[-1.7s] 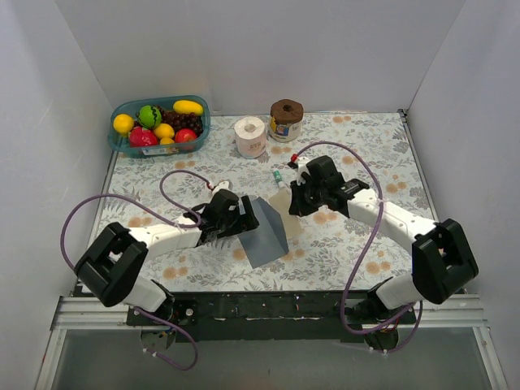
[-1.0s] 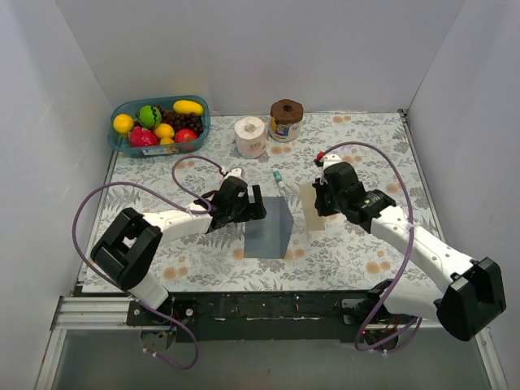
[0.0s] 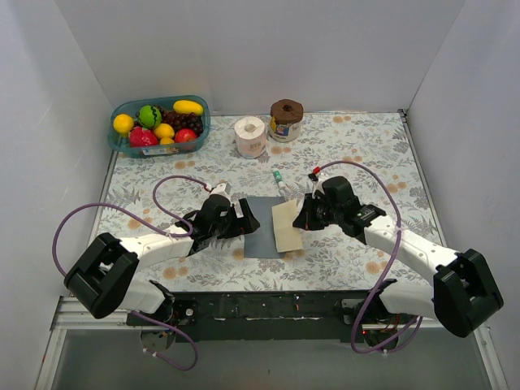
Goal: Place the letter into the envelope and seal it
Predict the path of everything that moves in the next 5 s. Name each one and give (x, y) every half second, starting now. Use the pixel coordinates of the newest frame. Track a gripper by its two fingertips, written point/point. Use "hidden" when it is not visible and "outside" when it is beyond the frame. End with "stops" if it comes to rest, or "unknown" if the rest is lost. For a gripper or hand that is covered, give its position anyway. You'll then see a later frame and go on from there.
robot's left gripper: (236, 228)/(258, 223) (241, 229)/(261, 226) (246, 230)/(262, 229) (240, 227)/(258, 226) (242, 227)/(261, 226) (244, 228)/(262, 227) (246, 228)/(263, 226) (248, 231)/(263, 228) (250, 236)/(265, 233) (253, 241)/(268, 237) (253, 240)/(268, 237)

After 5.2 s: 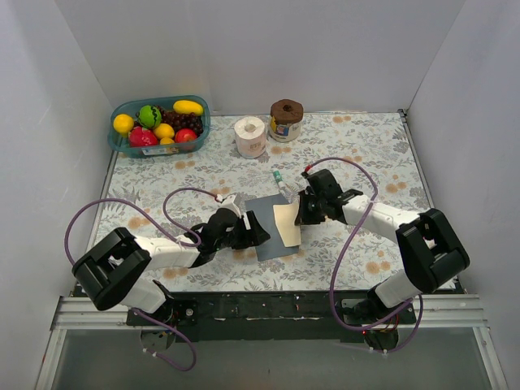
blue-grey envelope: (274, 227) (275, 232) (277, 233) (277, 232) (277, 232) (278, 233) (276, 236) stops
cream folded letter: (287, 225) (288, 229) (288, 230) (287, 229) (285, 231) (285, 232) (283, 235) stops
robot's left gripper: (252, 238)/(268, 235) (251, 237)/(267, 234) (252, 235)/(269, 232) (253, 234)/(269, 231) (253, 234)/(269, 231) (252, 233)/(269, 231) (249, 230)/(265, 227) stops
robot's right gripper: (295, 223)/(295, 223) (297, 227)/(297, 227) (292, 228)/(292, 228) (289, 227)/(289, 227) (288, 229)/(288, 229) (287, 231)/(287, 231) (284, 234)/(284, 234) (282, 236)/(282, 236) (282, 227)/(289, 225) (290, 224)/(290, 224) (294, 230)/(294, 230)

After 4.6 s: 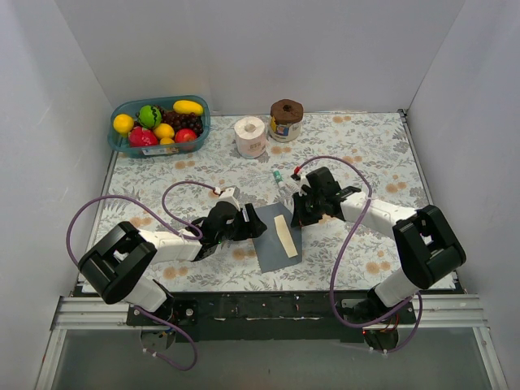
robot's left gripper: (248, 229)/(265, 226) (248, 229)/(265, 226) (248, 229)/(264, 226) (248, 229)/(264, 226) (248, 229)/(264, 226) (246, 230)/(263, 227) (242, 233)/(260, 230) (248, 239)/(265, 236) (252, 241)/(268, 238) stops
robot's right gripper: (292, 225)/(292, 225) (292, 229)/(292, 229) (289, 231)/(289, 231) (286, 231)/(286, 231) (285, 232)/(285, 232) (287, 231)/(287, 231) (289, 231)/(289, 231) (290, 232)/(290, 232) (290, 238)/(290, 238) (288, 241)/(288, 241) (290, 236)/(290, 236)

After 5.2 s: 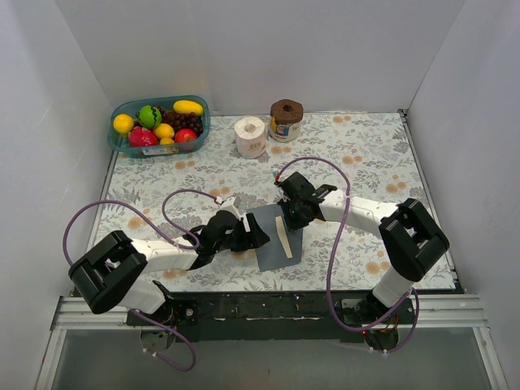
robot's left gripper: (252, 241)/(268, 238) (251, 240)/(268, 237) (251, 240)/(268, 237) (251, 240)/(268, 237) (249, 237)/(266, 235) (247, 234)/(268, 232) (243, 232)/(266, 230) (240, 228)/(263, 226) (238, 227)/(262, 224) stops
robot's right gripper: (289, 229)/(289, 229) (287, 229)/(287, 229) (284, 230)/(284, 230) (288, 224)/(288, 224) (312, 213)/(315, 213) (317, 217)/(327, 217) (320, 204)/(332, 204) (289, 161)/(300, 159) (275, 177)/(285, 174) (272, 176)/(282, 174) (271, 178)/(279, 176)

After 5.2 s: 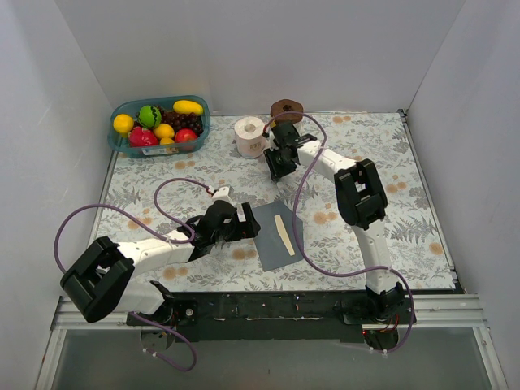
green and white glue stick: (279, 180) (279, 180) (279, 180) (279, 176) (276, 161) (274, 187) (272, 189) (271, 191) (272, 193) (272, 194) hidden
robot's left gripper: (235, 229)/(259, 226) (234, 231)/(258, 228) (235, 231)/(258, 228) (234, 230)/(258, 227) (248, 202)/(271, 200) (262, 199)/(281, 199) (268, 199)/(282, 200) (277, 200)/(280, 201) (276, 203)/(279, 205) (276, 204)/(280, 205) (279, 208)/(283, 209)
robot's right gripper: (272, 179)/(279, 176) (273, 177)/(278, 175) (271, 178)/(279, 174) (277, 183)/(279, 182) (275, 164)/(277, 163) (272, 186)/(273, 186) (270, 190)/(271, 190) (270, 191)/(271, 191) (269, 195)/(271, 194) stops

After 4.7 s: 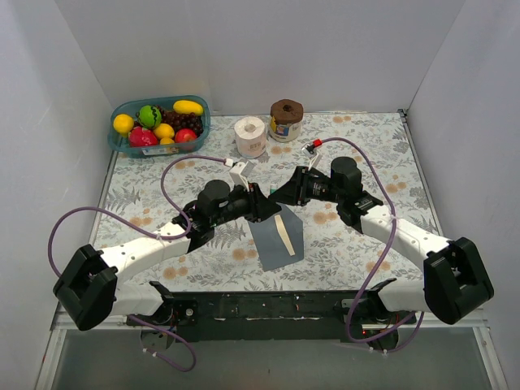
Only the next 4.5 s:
green and white glue stick: (272, 195) hidden hidden hidden hidden hidden (281, 208) (281, 209) (281, 209) hidden
robot's left gripper: (277, 206)/(281, 207) (280, 208)/(283, 209) (274, 206)/(288, 210) (277, 208)/(287, 211) (279, 211)/(287, 214) (280, 211)/(287, 215) (280, 212)/(287, 215) (281, 213)/(285, 214) (284, 215)/(288, 217) (289, 247)/(293, 250)
robot's right gripper: (268, 196)/(271, 196) (267, 198)/(270, 197) (269, 199)/(271, 199) (271, 197)/(273, 197) (272, 196)/(274, 196) (273, 197)/(276, 197) (274, 196)/(277, 195) (274, 196)/(277, 195) (279, 198)/(282, 197) (309, 173)/(313, 172)

